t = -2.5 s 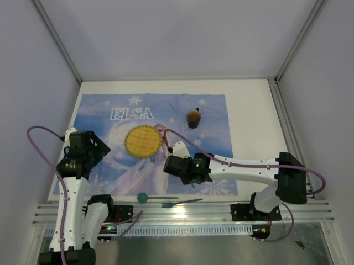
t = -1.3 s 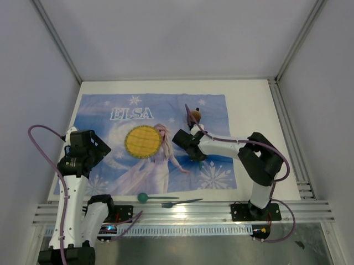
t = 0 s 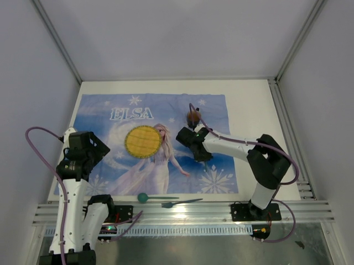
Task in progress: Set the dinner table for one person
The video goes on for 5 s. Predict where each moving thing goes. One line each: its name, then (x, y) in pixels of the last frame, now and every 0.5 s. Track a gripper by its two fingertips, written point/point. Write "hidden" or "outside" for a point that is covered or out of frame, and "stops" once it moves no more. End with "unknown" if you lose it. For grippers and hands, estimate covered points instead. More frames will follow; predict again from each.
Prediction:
teal plastic knife: (202, 152) (195, 146) (198, 153) (199, 156) stops
robot's right gripper: (206, 159)/(206, 159) (197, 153)/(197, 153) (199, 160)/(199, 160) (200, 163)/(201, 163) (199, 163)/(202, 163) (196, 161)/(198, 161) (175, 182)/(177, 180) (159, 199)/(160, 196) (156, 196)/(158, 192) (157, 199)/(158, 194) (158, 201)/(159, 197)

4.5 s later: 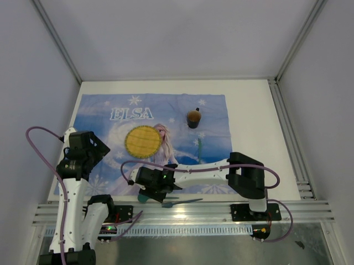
teal plastic spoon: (155, 198) (155, 198) (155, 198) (153, 198) (155, 196) (163, 179) (197, 144) (208, 153) (207, 154) (208, 158) (209, 159)
robot's right gripper: (156, 199)/(158, 194) (158, 201)/(159, 197) (157, 202)/(158, 197) (154, 199)/(154, 198) (157, 200)/(158, 199) (158, 176)/(158, 175) (205, 146)/(206, 145) (210, 155)/(210, 155) (208, 155)/(209, 155) (209, 160)/(209, 160) (209, 160)/(209, 160)

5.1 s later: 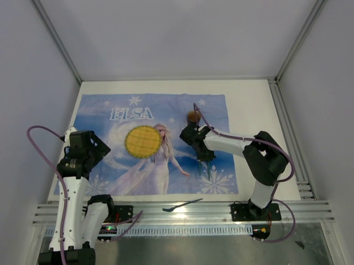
dark blue fork: (181, 205) (181, 205) (181, 205) (181, 205) (181, 205) (181, 205) (181, 205) (181, 205) (179, 201) (175, 186) (171, 165)
robot's right gripper: (209, 160)/(209, 160) (207, 158)/(212, 158) (192, 165)/(196, 163) (180, 194)/(183, 189) (182, 208)/(183, 203) (181, 211)/(181, 205) (176, 209)/(177, 203) (175, 205)/(175, 199) (175, 203)/(175, 202) (175, 199)/(175, 199) (163, 165)/(163, 165)

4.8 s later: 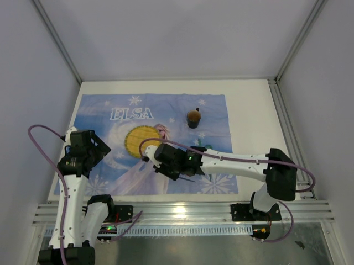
dark blue fork: (173, 176) (168, 146) (178, 125) (170, 113) (169, 108) (177, 106) (181, 106) hidden hidden hidden hidden
robot's left gripper: (93, 162)/(106, 149) (92, 161)/(106, 149) (102, 153)/(116, 143) (108, 131)/(121, 124) (128, 122)/(141, 121) (152, 104)/(167, 109) (160, 115)/(175, 123) (157, 115)/(171, 122) (168, 114)/(182, 122) (169, 114)/(182, 119) (175, 118)/(177, 119)
robot's right gripper: (167, 174)/(167, 173) (167, 150)/(167, 150) (176, 118)/(176, 118) (174, 108)/(174, 108) (168, 102)/(168, 102) (177, 98)/(177, 98) (182, 97)/(183, 97) (180, 107)/(181, 107) (179, 108)/(179, 108) (179, 107)/(179, 107) (176, 108)/(176, 109)

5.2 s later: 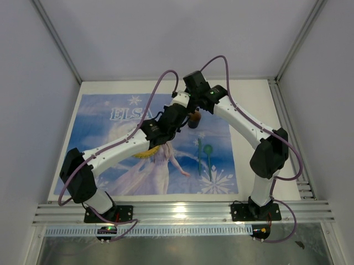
dark blue fork: hidden hidden hidden (146, 112) (118, 116) (106, 125) (99, 134) (98, 139) (98, 139) (105, 133) (108, 134)
robot's left gripper: (174, 119)/(174, 119) (171, 118)/(171, 118) (165, 117)/(165, 117) (139, 113)/(139, 113) (116, 122)/(116, 122) (106, 134)/(106, 134) (100, 145)/(101, 145) (98, 147)/(98, 147) (99, 147)/(99, 147) (109, 137)/(109, 137) (108, 136)/(108, 136)
robot's right gripper: (176, 109)/(176, 109) (174, 107)/(176, 109) (175, 104)/(180, 107) (190, 101)/(196, 105) (195, 105)/(200, 108) (196, 107)/(201, 111) (199, 110)/(203, 114) (202, 110)/(207, 114) stops

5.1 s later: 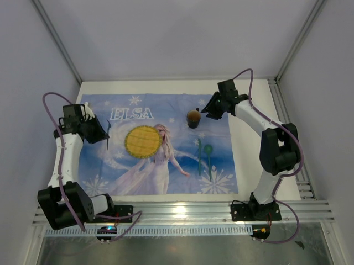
dark blue fork: (108, 134) (105, 140) (101, 143) (99, 145) (97, 140) (99, 142) (100, 144) (100, 144) (102, 147) stops
robot's left gripper: (108, 137)/(109, 137) (105, 143)/(105, 143) (101, 147)/(102, 147) (99, 151)/(99, 151) (96, 144)/(96, 144) (101, 148)/(101, 148) (100, 149)/(100, 149) (100, 149)/(100, 149) (98, 149)/(103, 148) stops
robot's right gripper: (202, 112)/(207, 116) (202, 115)/(207, 118) (202, 116)/(207, 120) (202, 117)/(206, 120) (202, 118)/(206, 121) (202, 118)/(206, 121) (202, 119)/(206, 122) (202, 121)/(206, 124) (201, 121)/(206, 124) stops

